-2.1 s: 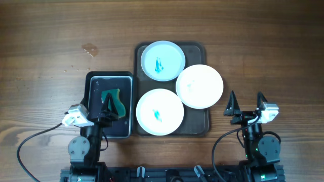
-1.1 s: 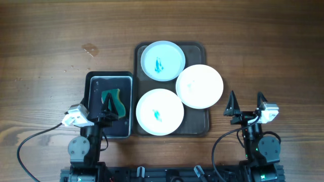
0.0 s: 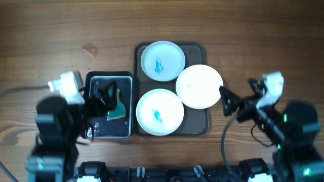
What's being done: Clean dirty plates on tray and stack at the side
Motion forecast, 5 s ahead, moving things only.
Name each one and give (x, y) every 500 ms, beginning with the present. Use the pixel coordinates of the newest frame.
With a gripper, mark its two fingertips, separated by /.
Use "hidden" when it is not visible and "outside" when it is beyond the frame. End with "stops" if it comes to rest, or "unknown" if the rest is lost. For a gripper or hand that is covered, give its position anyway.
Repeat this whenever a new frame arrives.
green and yellow sponge: (114, 104) (114, 104) (116, 107) (115, 106) (114, 106) (115, 108) (114, 110) (112, 103) (127, 92) (156, 98) (145, 106)
white plate: (160, 112) (160, 112) (160, 112) (160, 112) (160, 112) (160, 112) (160, 112) (159, 111) (159, 105) stops
robot's left gripper: (89, 87)/(114, 82) (101, 100)/(119, 91) (116, 114)/(120, 112) (107, 102)/(115, 99) (109, 96)/(109, 96) (108, 100)/(118, 96) (112, 107)/(112, 107) (109, 92)/(109, 92) (122, 87)/(122, 87) (162, 97)/(162, 97) (143, 101)/(143, 101)
robot's right gripper: (220, 86)/(247, 79) (193, 89)/(209, 88) (180, 106)/(197, 104) (180, 105)/(197, 103) (180, 105)/(197, 103) (183, 106)/(200, 104) (180, 115)/(192, 114) (180, 109)/(182, 108) (182, 101)/(182, 101) stops

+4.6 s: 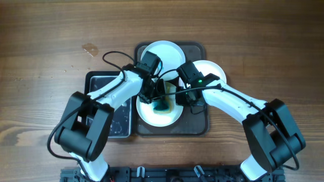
green and yellow sponge: (162, 101) (147, 105) (155, 101) (153, 107) (153, 103) (155, 103) (148, 104) (128, 103) (116, 110) stops
white plate: (159, 104) (159, 103) (162, 99) (160, 99) (159, 99) (160, 100) (160, 100) (160, 100) (161, 98) (160, 94) (157, 93)
robot's left gripper: (163, 98)/(164, 98) (141, 101)/(141, 101) (164, 98)/(164, 98) (168, 109)/(168, 109) (140, 99)/(141, 99) (168, 99)/(168, 99) (142, 103)/(142, 103) (116, 99)/(116, 99) (109, 104)/(119, 99) (95, 95)/(109, 86) (92, 98)/(107, 88)
robot's right gripper: (183, 101)/(183, 101) (180, 100)/(181, 100) (186, 99)/(186, 99) (184, 99)/(185, 100) (183, 100)/(183, 100) (184, 100)/(184, 100) (183, 101)/(184, 101) (181, 99)/(185, 99) (186, 101)/(186, 101) (183, 90)/(183, 90) (182, 102)/(182, 102)

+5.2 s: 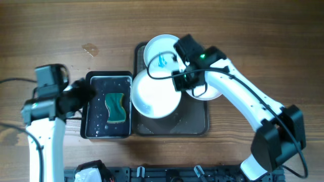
white plate: (156, 93) (118, 79) (112, 63) (115, 59) (116, 58) (114, 58) (157, 42) (229, 17) (247, 64) (246, 81) (241, 79)
robot's left gripper: (78, 103)/(94, 88) (55, 118)/(64, 93) stops
robot's right gripper: (179, 86)/(179, 86) (142, 70)/(142, 70) (131, 57)/(131, 57) (131, 56)/(131, 56) (130, 55)/(130, 55) (125, 55)/(125, 55) (139, 64)/(139, 64) (265, 31)/(265, 31) (280, 96)/(280, 96) (253, 83)/(263, 90) (226, 73)/(235, 76)

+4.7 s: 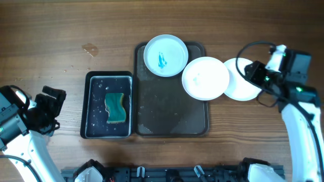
green and yellow sponge: (115, 108) (115, 108) (115, 108) (115, 108) (116, 109) (115, 107) (113, 103) (112, 99) (123, 91) (170, 97) (154, 104)
pinkish white plate: (206, 78) (205, 76) (178, 91) (174, 99) (173, 102) (173, 102) (173, 102) (173, 102) (172, 102) (171, 100) (168, 100)
robot's left gripper: (55, 118)/(64, 93) (55, 118)/(64, 93) (56, 117)/(65, 92) (80, 111)/(101, 97) (102, 108)/(116, 102) (111, 105)/(117, 103) (114, 111)/(121, 108) (113, 97)/(113, 97) (123, 88)/(123, 88) (172, 94)/(172, 94) (153, 102)/(153, 102)
robot's right gripper: (246, 68)/(256, 72) (227, 79)/(227, 79) (202, 93)/(202, 93) (192, 105)/(198, 108) (191, 86)/(201, 85) (191, 88)/(203, 87) (192, 90)/(204, 89) (192, 93)/(201, 94) (192, 97)/(193, 97) (192, 98)/(192, 98) (190, 98)/(190, 98)

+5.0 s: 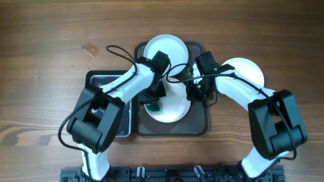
green and yellow sponge: (154, 104) (167, 103) (167, 101) (143, 101) (109, 106) (110, 108) (110, 110) stops
pinkish white plate: (168, 100) (169, 99) (170, 98) (169, 97) (169, 95) (151, 86) (134, 77) (120, 70) (117, 70) (114, 69) (114, 68)
robot's left gripper: (153, 102)/(153, 102) (180, 96)/(180, 96) (162, 102)/(162, 102) (148, 91)/(148, 91) (107, 100)/(108, 100) (95, 105)/(109, 96) (70, 92)/(94, 74) (68, 94)/(91, 76) (42, 103)/(63, 78) (40, 108)/(59, 82) (40, 108)/(59, 82)
robot's right gripper: (190, 98)/(190, 98) (193, 97)/(193, 97) (192, 98)/(192, 98) (191, 98)/(191, 98) (191, 93)/(191, 93) (192, 90)/(192, 90) (146, 76)/(146, 76) (141, 67)/(141, 67) (134, 68)/(134, 67) (128, 65)/(128, 65) (127, 64)/(127, 64)

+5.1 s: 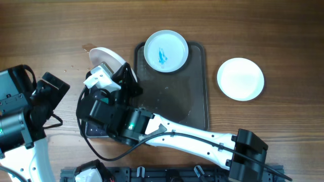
pinkish white plate: (113, 68) (120, 80) (223, 35) (231, 57) (238, 79) (240, 83) stops
light blue plate: (166, 51) (166, 51) (166, 51) (166, 51) (166, 51) (169, 60) (169, 85) (166, 100) stops
robot's left gripper: (40, 108)/(59, 82) (40, 109)/(59, 83) (40, 109)/(59, 83) (40, 109)/(59, 83) (40, 109)/(59, 83) (40, 109)/(59, 83) (40, 109)/(59, 82) (78, 102)/(95, 88) (108, 112)/(111, 109) (106, 105)/(116, 99) (106, 113)/(118, 108)
robot's right gripper: (127, 64)/(127, 64) (143, 68)/(143, 68) (251, 47)/(251, 47) (253, 95)/(261, 103) (201, 63)/(213, 62) (188, 53)/(188, 53) (204, 77)/(204, 77) (188, 103)/(197, 105) (189, 92)/(200, 92) stops

